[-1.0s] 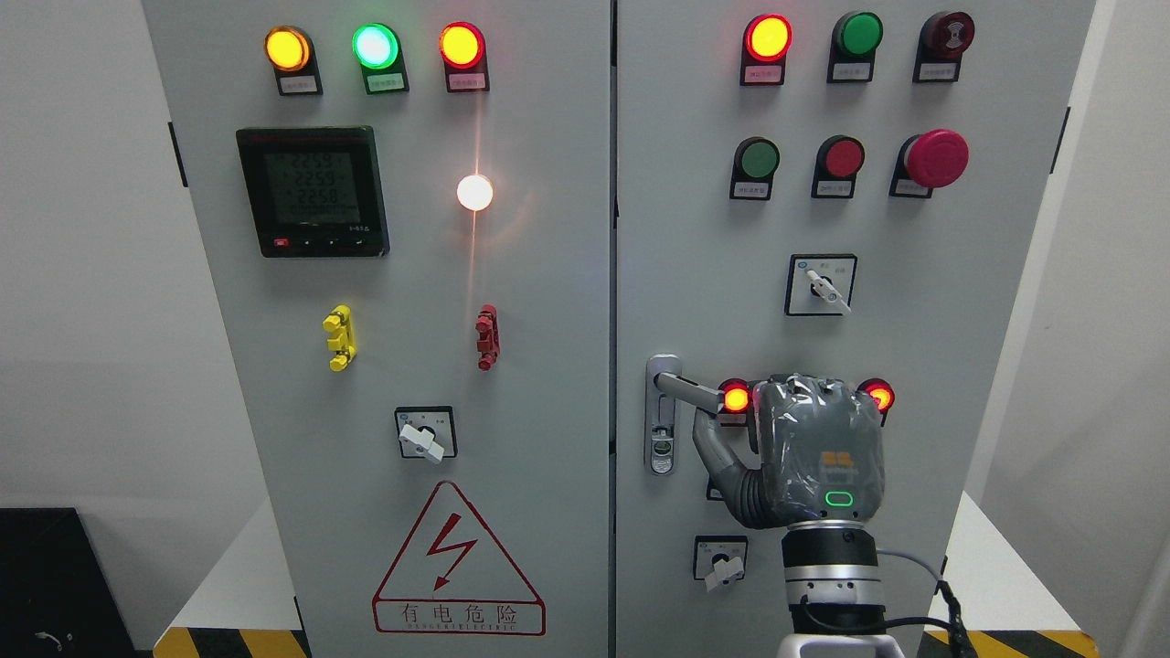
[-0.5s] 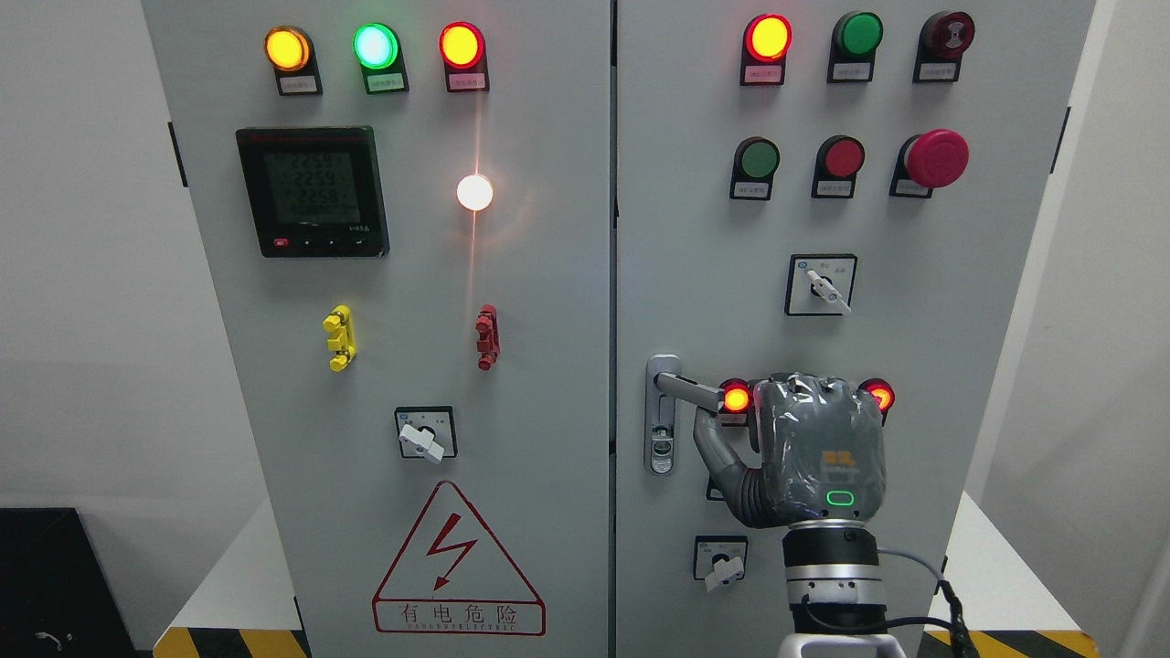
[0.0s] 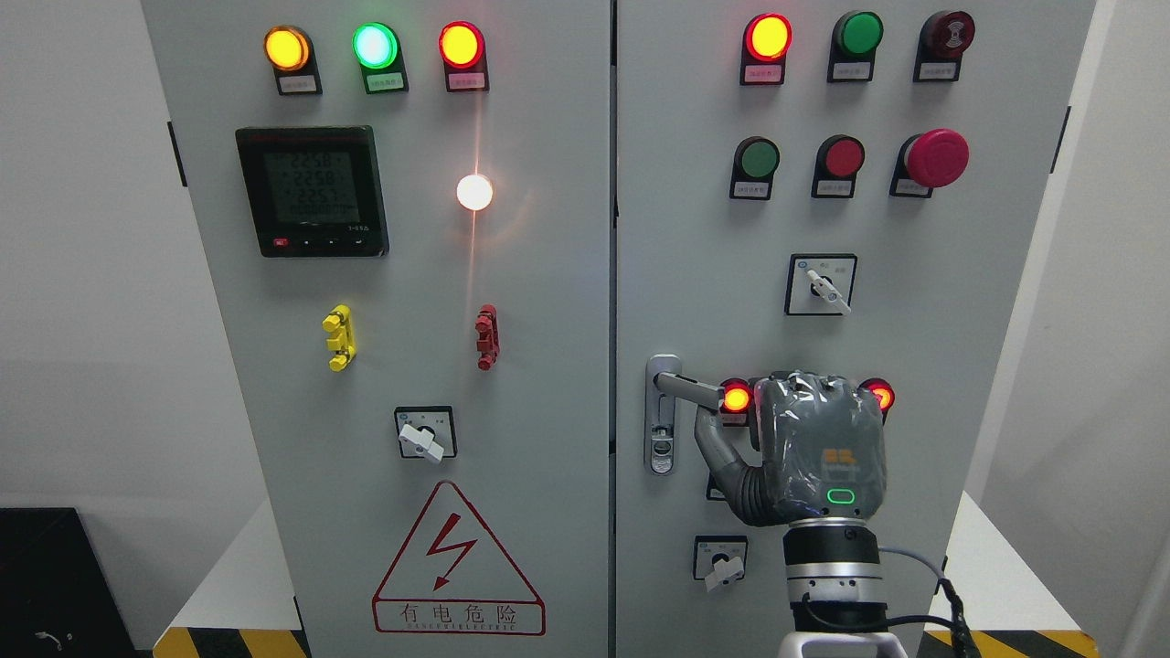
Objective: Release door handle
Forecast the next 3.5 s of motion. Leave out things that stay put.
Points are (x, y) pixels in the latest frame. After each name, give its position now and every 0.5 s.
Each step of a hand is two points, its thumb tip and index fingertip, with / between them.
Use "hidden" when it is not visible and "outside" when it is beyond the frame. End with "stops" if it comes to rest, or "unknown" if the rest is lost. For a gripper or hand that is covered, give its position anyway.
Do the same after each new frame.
five-fingered robot hand: (706, 411)/(755, 389) (706, 412)/(755, 391) (706, 413)/(757, 396) (707, 433)/(756, 422) (708, 457)/(756, 453) (714, 485)/(757, 477) (738, 528)/(766, 464) (787, 532)/(832, 419)

